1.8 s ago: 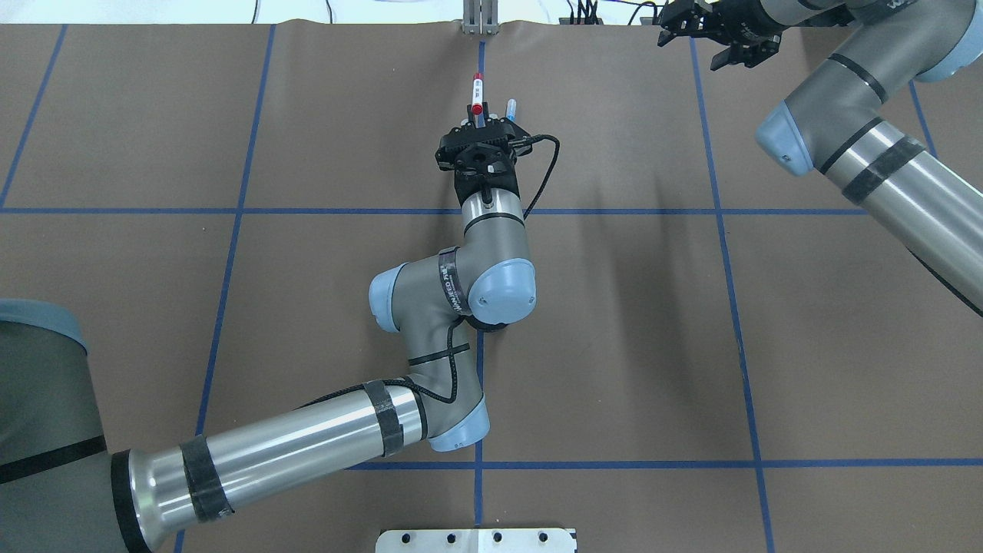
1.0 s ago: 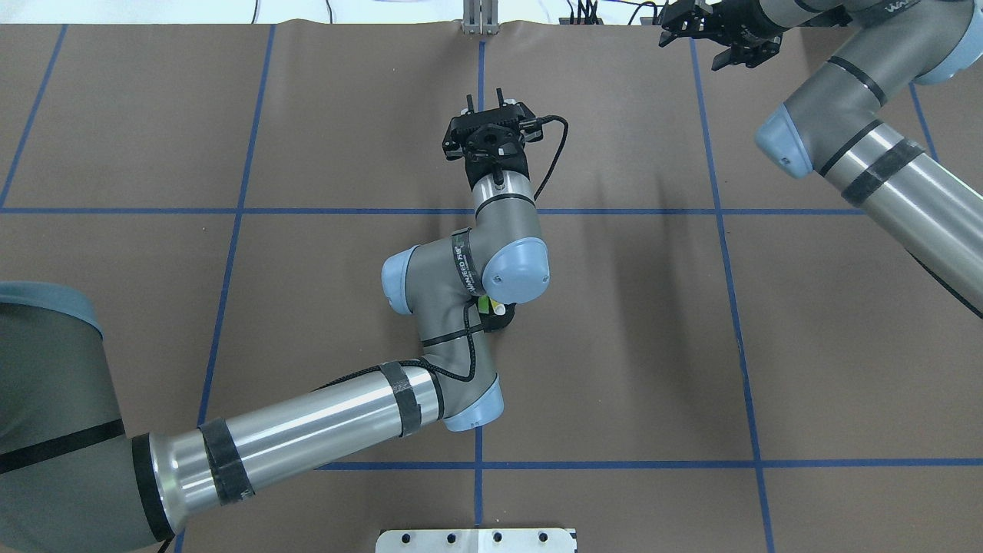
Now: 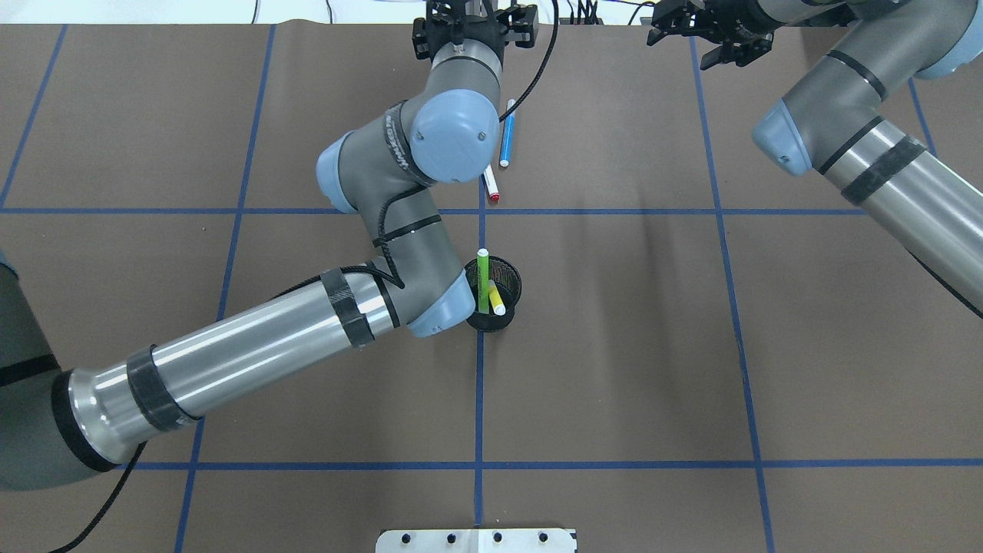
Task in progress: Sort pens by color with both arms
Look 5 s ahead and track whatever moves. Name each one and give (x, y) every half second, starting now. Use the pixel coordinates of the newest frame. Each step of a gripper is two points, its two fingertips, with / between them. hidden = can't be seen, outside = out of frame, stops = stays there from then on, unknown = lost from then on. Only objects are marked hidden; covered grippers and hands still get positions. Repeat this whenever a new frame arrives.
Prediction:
robot's left gripper: (448, 9)/(512, 2) outside (301, 2)/(360, 2) (245, 15)/(302, 16) (230, 30)/(286, 32) stops
robot's right gripper: (651, 41)/(700, 64) (625, 71)/(679, 96) (587, 141)/(645, 164) (537, 204)/(599, 222) (462, 238)/(525, 250) (448, 244)/(507, 252) (459, 249)/(508, 253) (467, 258)/(509, 259) (470, 261)/(507, 261) stops

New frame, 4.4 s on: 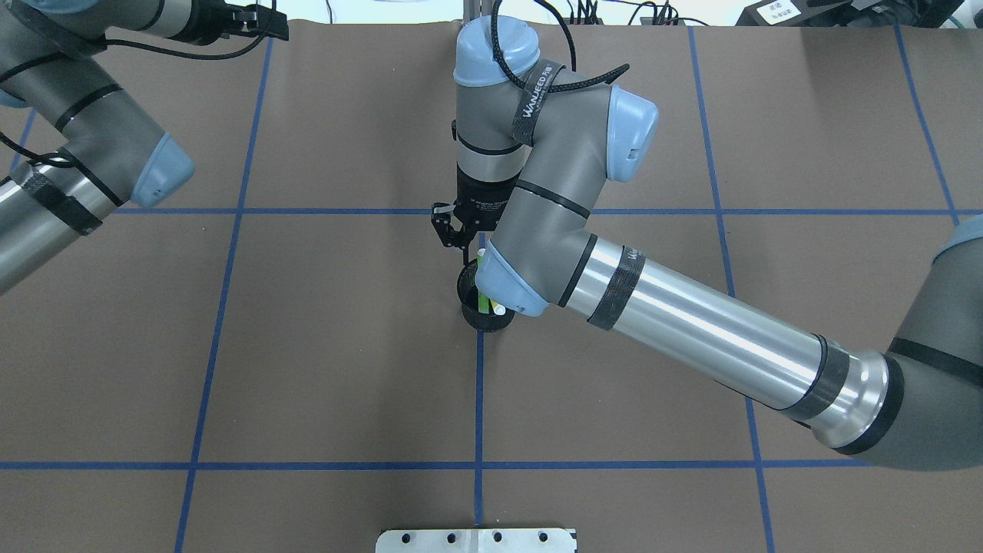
green marker: (482, 283) (482, 283) (482, 282) (480, 273) (478, 253) (483, 206) (485, 181) hidden hidden hidden hidden
robot's left gripper: (229, 30)/(285, 33) (230, 30)/(285, 32) (230, 29)/(285, 32) (231, 27)/(286, 29) (233, 23)/(288, 25) (233, 22)/(288, 22) (226, 20)/(282, 20) (217, 16)/(273, 16) (211, 10)/(267, 9) (206, 14)/(262, 12) (197, 24)/(253, 22)
robot's right gripper: (468, 261)/(501, 261) (467, 261)/(499, 261) (474, 263)/(491, 262) (475, 256)/(486, 256) (474, 229)/(486, 228) (480, 164)/(494, 164) (478, 108)/(492, 107) (469, 63)/(482, 62) (463, 58)/(474, 57) (475, 78)/(486, 78) (467, 98)/(477, 97)

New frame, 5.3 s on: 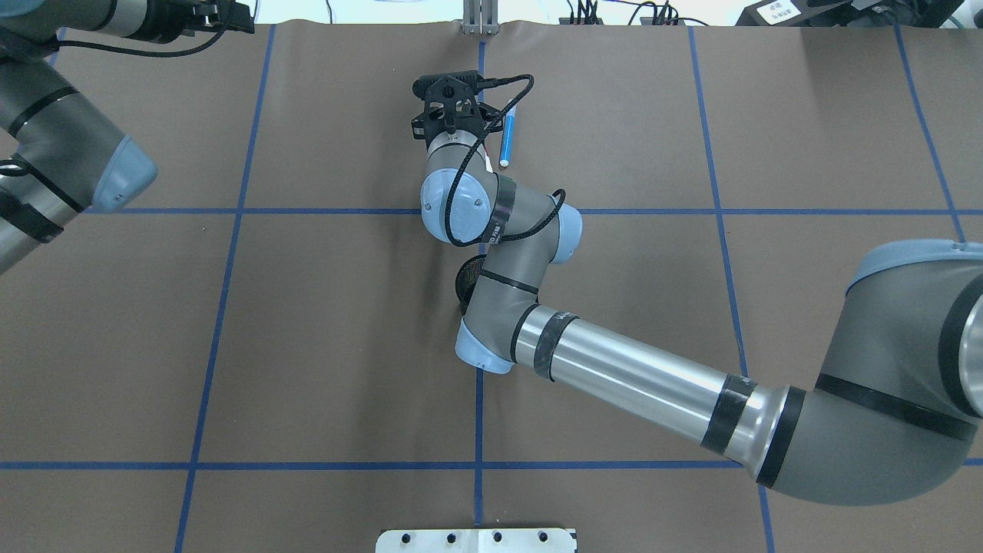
robot's left gripper: (194, 27)/(250, 25) (190, 33)/(246, 31) (187, 38)/(243, 36) (194, 34)/(249, 30) (207, 45)/(262, 39) (249, 82)/(307, 70) (299, 137)/(364, 126) (344, 186)/(410, 175) (405, 223)/(472, 216) (442, 282)/(505, 275) (458, 311)/(509, 306)
robot's right gripper: (455, 103)/(465, 102) (447, 108)/(459, 106) (431, 110)/(466, 106) (409, 89)/(465, 80) (461, 50)/(518, 44) (537, 36)/(593, 39) (595, 45)/(651, 54) (626, 52)/(681, 63) (628, 60)/(683, 73) (634, 67)/(689, 80) (636, 69)/(691, 82)

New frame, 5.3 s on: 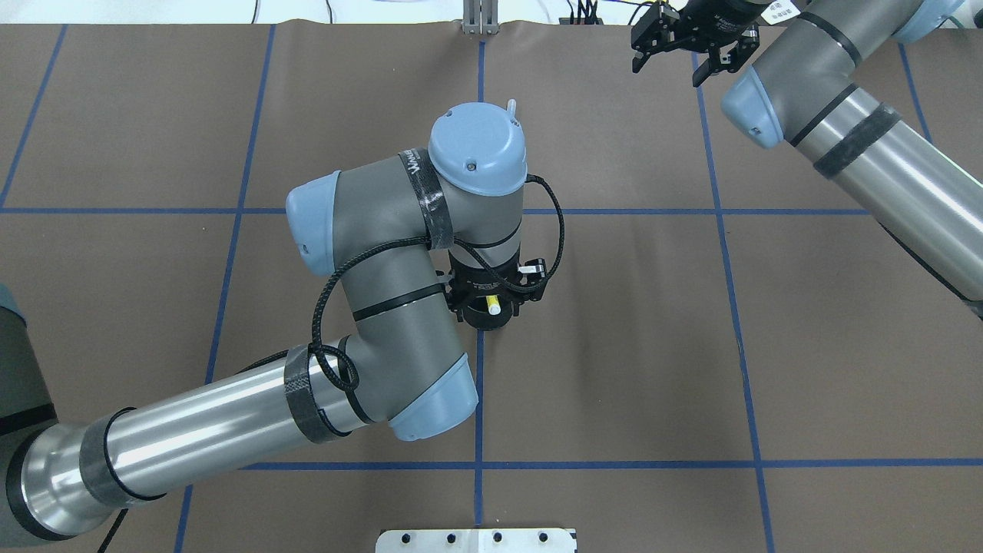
robot's left gripper: (462, 314)/(512, 309) (466, 317)/(513, 312) (469, 325)/(509, 322) (472, 326)/(509, 323) (478, 325)/(511, 323) (480, 323)/(508, 321) (480, 321)/(506, 319) (483, 320)/(508, 318) (482, 319)/(507, 317) (485, 317)/(503, 315) (492, 314)/(505, 313)

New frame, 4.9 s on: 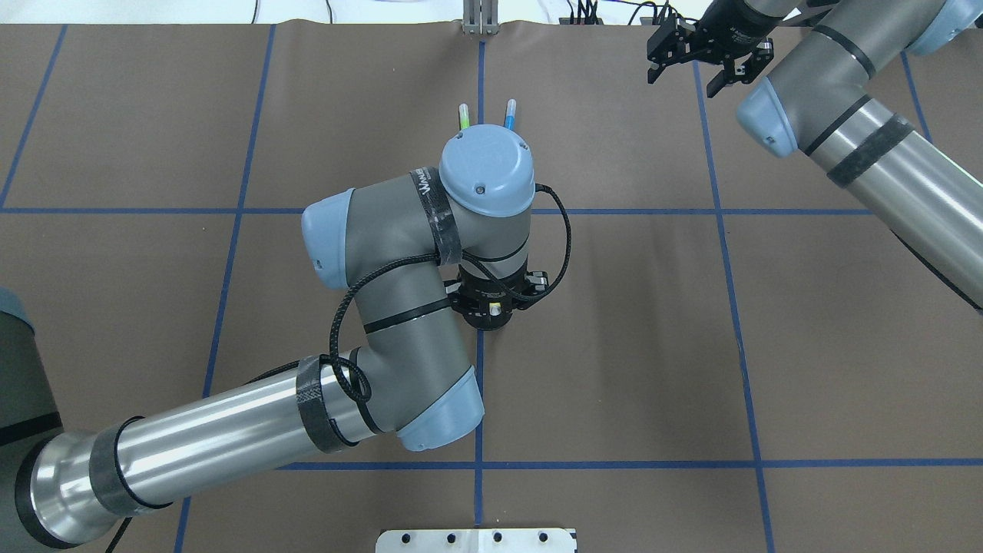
yellow marker: (493, 298) (490, 289) (468, 262) (436, 195) hidden (452, 83) (446, 88) (445, 97) (449, 112) (445, 119) (455, 123)
robot's left gripper: (489, 316)/(502, 315) (486, 308)/(499, 306) (463, 276)/(478, 274) (438, 201)/(453, 198) (451, 129)/(464, 126) (440, 101)/(451, 99) (437, 106)/(447, 104) (444, 124)/(453, 122) (447, 137)/(456, 135) (441, 142)/(451, 140) (428, 132)/(461, 126)
robot's right gripper: (651, 81)/(705, 94) (650, 77)/(704, 90) (654, 78)/(709, 91) (662, 77)/(717, 91) (673, 76)/(728, 89) (676, 76)/(730, 90) (674, 80)/(728, 93) stops

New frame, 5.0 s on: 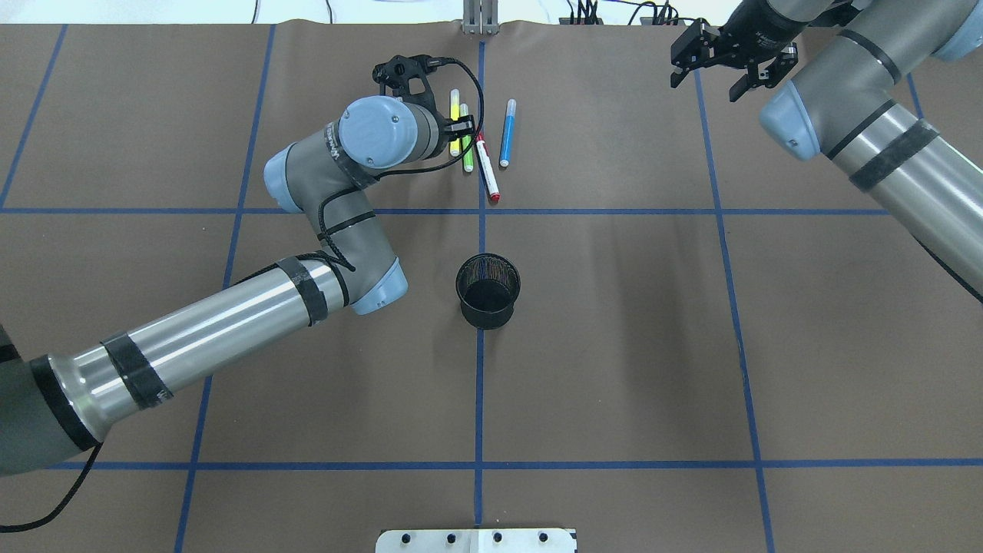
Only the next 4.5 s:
robot's left gripper: (429, 133)/(461, 126) (380, 77)/(433, 71) (251, 46)/(306, 47) (126, 69)/(182, 72) outside/(49, 123) outside outside outside outside outside
robot's right gripper: (674, 85)/(728, 97) (675, 80)/(730, 91) (722, 66)/(779, 75) (819, 91)/(882, 89) (889, 143)/(954, 138) (965, 153)/outside outside outside outside outside

